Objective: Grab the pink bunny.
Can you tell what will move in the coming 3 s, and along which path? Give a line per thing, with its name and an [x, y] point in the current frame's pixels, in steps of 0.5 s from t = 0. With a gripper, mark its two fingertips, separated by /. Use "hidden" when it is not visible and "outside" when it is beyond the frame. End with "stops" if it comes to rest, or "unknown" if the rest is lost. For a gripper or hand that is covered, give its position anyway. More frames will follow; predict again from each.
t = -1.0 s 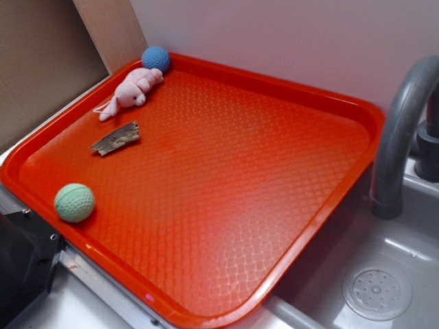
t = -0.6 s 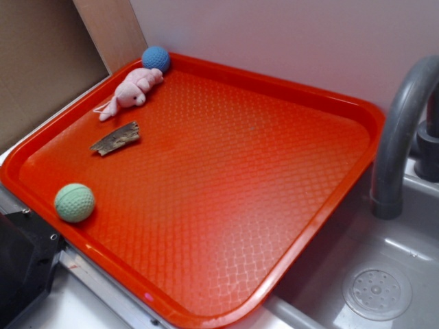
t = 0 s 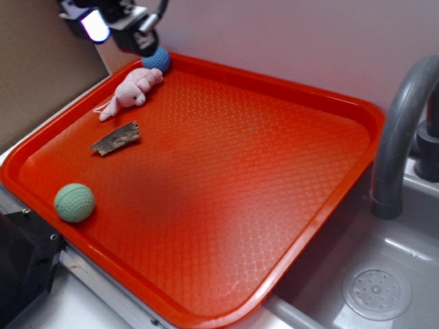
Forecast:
pink plush bunny: [132, 90] [132, 90] [131, 89] [130, 88] [127, 85] [125, 85] [125, 79]
robot's right gripper: [104, 36]/[142, 44] [128, 57]/[162, 69] [122, 69]/[156, 83] [121, 78]/[154, 94] [119, 75]/[152, 89] [118, 76]/[141, 86] [132, 66]/[156, 78]

